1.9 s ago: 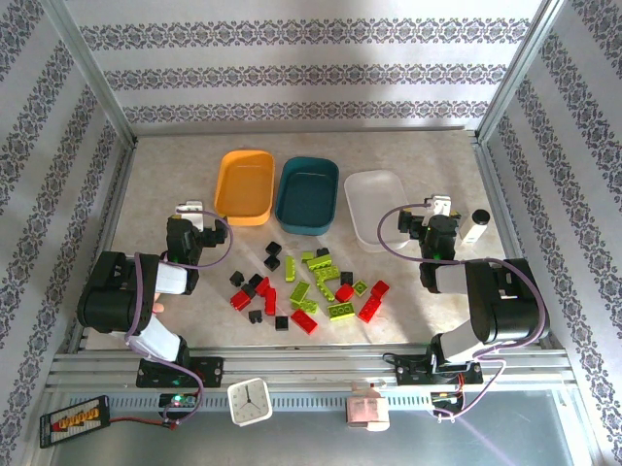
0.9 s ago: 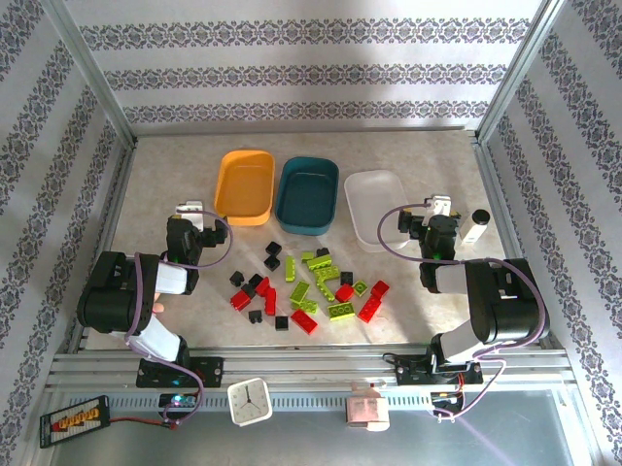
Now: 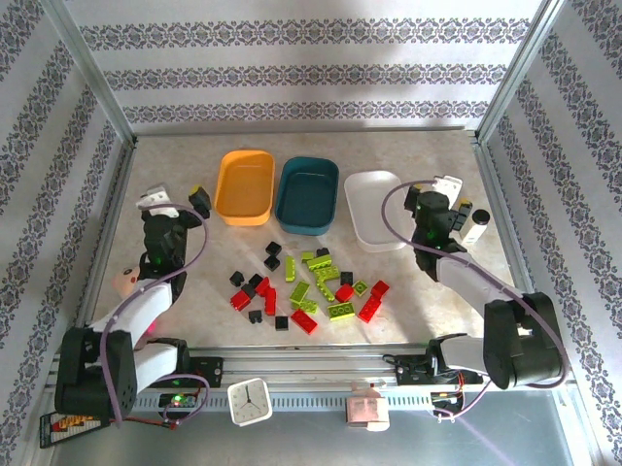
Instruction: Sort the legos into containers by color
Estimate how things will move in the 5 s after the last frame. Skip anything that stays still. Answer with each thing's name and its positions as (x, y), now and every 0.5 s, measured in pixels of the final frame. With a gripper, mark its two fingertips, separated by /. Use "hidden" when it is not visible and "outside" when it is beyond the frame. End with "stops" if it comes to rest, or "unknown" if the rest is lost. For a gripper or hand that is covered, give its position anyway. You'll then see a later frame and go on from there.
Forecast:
orange container: (245, 187) (245, 187) (245, 187) (245, 187) (247, 193) (248, 199) stops
white container: (378, 211) (378, 211) (378, 211) (378, 211) (373, 212) (368, 214) (366, 215) (366, 216) (368, 210) stops
robot's left gripper: (163, 198)/(196, 187) (193, 202)/(209, 186) (257, 189)/(274, 185) (264, 200)/(278, 196) (273, 215)/(286, 210) (261, 191)/(282, 185) (223, 237)/(246, 234) (218, 249)/(239, 244) (218, 253)/(240, 247) (219, 256)/(241, 249) (221, 259)/(242, 251)
robot's right gripper: (424, 188)/(459, 200) (396, 203)/(425, 217) (343, 207)/(371, 212) (334, 212)/(359, 216) (319, 213)/(342, 216) (331, 211)/(356, 214) (370, 274)/(395, 277) (374, 272)/(399, 277) (362, 246)/(387, 251) (368, 259)/(395, 263) (368, 289)/(391, 291)

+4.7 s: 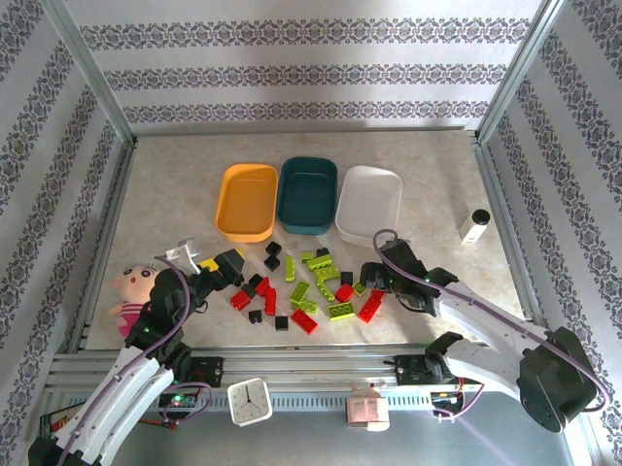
red square lego: (379, 289) hidden hidden hidden (355, 214) stops
robot's left gripper: (220, 258)/(241, 251) (221, 259)/(242, 251) (221, 259)/(241, 252) (223, 262)/(242, 253) (222, 264)/(242, 257) (225, 278)/(246, 275) (231, 275)/(247, 273) (235, 271)/(244, 270) (237, 203)/(243, 202) (241, 205)/(259, 199) (230, 225)/(259, 218)
robot's right gripper: (368, 273)/(395, 278) (371, 289)/(388, 291) (369, 257)/(381, 258) (361, 206)/(372, 208) (351, 203)/(374, 206) (350, 230)/(373, 232) (353, 227)/(377, 230) (359, 226)/(383, 230) (363, 233)/(386, 237) (358, 251)/(382, 252) (320, 277)/(343, 269)

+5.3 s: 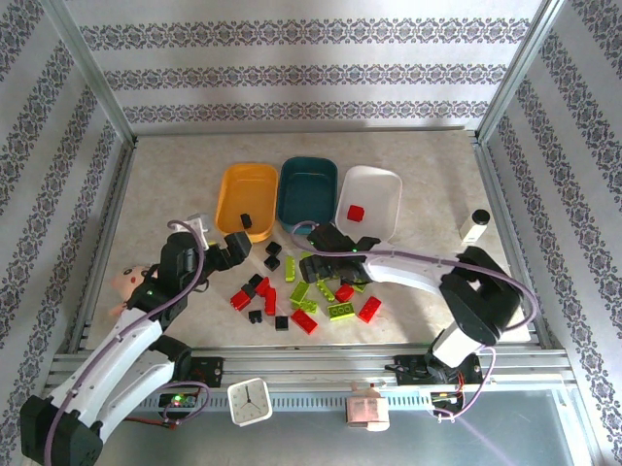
long red lego: (369, 309) (369, 309) (369, 309) (369, 309) (369, 309) (369, 309) (369, 309) (369, 309) (369, 309) (372, 313) (371, 281)
robot's left gripper: (218, 244)/(246, 237) (215, 252)/(244, 244) (214, 253)/(243, 244) (212, 252)/(241, 243) (207, 256)/(235, 247) (216, 264)/(244, 257) (219, 264)/(247, 258) (220, 265)/(248, 258) stops
robot's right gripper: (309, 269)/(339, 259) (305, 266)/(331, 256) (311, 269)/(333, 261) (312, 258)/(332, 252) (291, 209)/(309, 205) (296, 200)/(321, 199) (312, 220)/(340, 217) (349, 280)/(374, 277) (369, 301)/(391, 305) (365, 304)/(385, 307) (371, 303)/(380, 304)

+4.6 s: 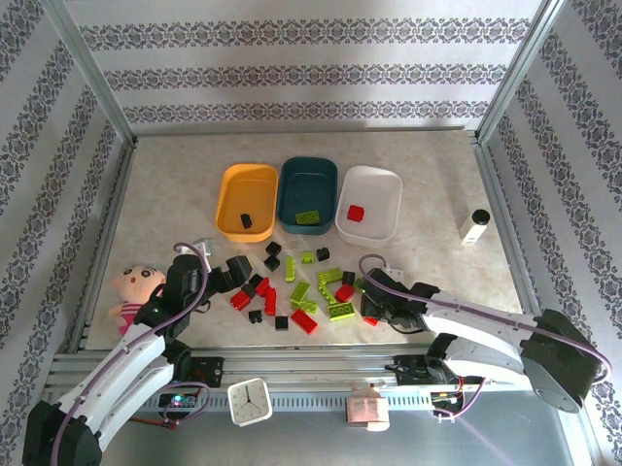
long red lego: (373, 314) (370, 269) (370, 232) (373, 219) hidden hidden hidden hidden hidden hidden (375, 222)
small black lego: (272, 263) (272, 263) (272, 263) (272, 263) (272, 263) hidden hidden hidden hidden (265, 211) (265, 211)
robot's left gripper: (221, 269)/(248, 261) (222, 269)/(248, 261) (221, 268)/(248, 260) (219, 269)/(247, 261) (232, 272)/(259, 270) (255, 260)/(277, 266) (261, 259)/(279, 265) (264, 251)/(273, 254) (240, 233)/(249, 233) (243, 213)/(259, 207) (235, 210)/(257, 203)
robot's right gripper: (368, 305)/(386, 308) (365, 292)/(374, 292) (357, 206)/(366, 207) (360, 204)/(382, 205) (344, 216)/(368, 216) (352, 223)/(376, 224) (355, 218)/(380, 220) (355, 219)/(379, 222) (356, 230)/(380, 232) (344, 239)/(369, 239) (320, 256)/(344, 250)

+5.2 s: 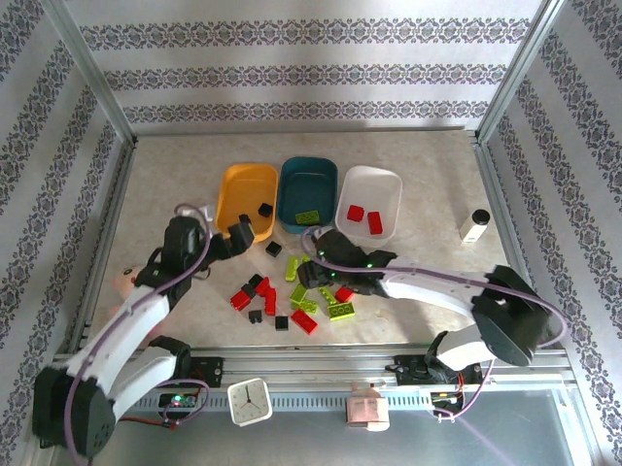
narrow green lego: (292, 269) hidden hidden hidden (306, 205) (296, 203) stops
small black lego: (273, 249) (273, 249) (273, 249) (273, 249) (273, 249) (273, 249) (273, 249) hidden hidden hidden (261, 218)
robot's left gripper: (224, 237)/(250, 230) (206, 266)/(233, 257) (205, 271)/(232, 262) (207, 271)/(233, 261) (209, 276)/(235, 265) (226, 280)/(252, 275) (257, 253)/(277, 257) (268, 248)/(280, 251) (268, 233)/(278, 235) (239, 211)/(248, 209) (238, 207)/(260, 202)
robot's right gripper: (304, 272)/(328, 264) (280, 273)/(302, 270) (290, 270)/(299, 269) (297, 244)/(303, 243) (302, 199)/(310, 198) (303, 207)/(326, 205) (320, 224)/(344, 223) (325, 218)/(349, 218) (331, 225)/(355, 225) (336, 240)/(360, 240) (323, 261)/(347, 255)

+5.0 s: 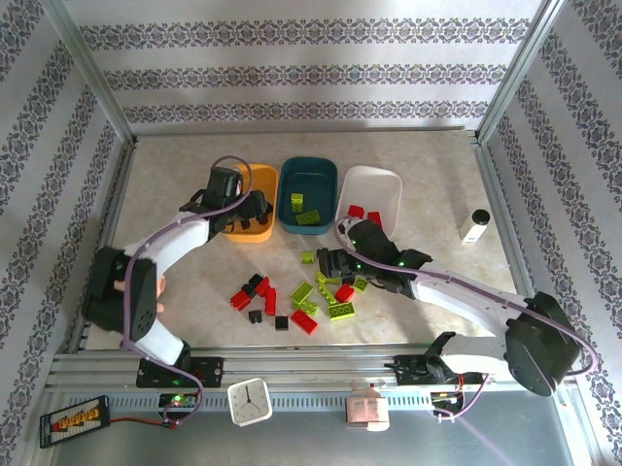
small green lego: (307, 257) (307, 257) hidden hidden hidden hidden hidden hidden (310, 212) hidden hidden
robot's left gripper: (238, 207)/(260, 202) (227, 238)/(253, 232) (219, 253)/(247, 246) (218, 257)/(247, 250) (219, 258)/(248, 251) (218, 259)/(245, 251) (217, 262)/(244, 255) (217, 269)/(244, 260) (216, 270)/(243, 261) (216, 272)/(242, 263) (211, 276)/(238, 266)
robot's right gripper: (323, 261)/(347, 255) (295, 256)/(317, 249) (291, 252)/(310, 245) (298, 261)/(311, 254) (298, 254)/(307, 250) (304, 203)/(313, 201) (295, 203)/(316, 198) (311, 249)/(336, 243) (316, 258)/(334, 256) (311, 252)/(320, 250) (249, 208)/(258, 205)

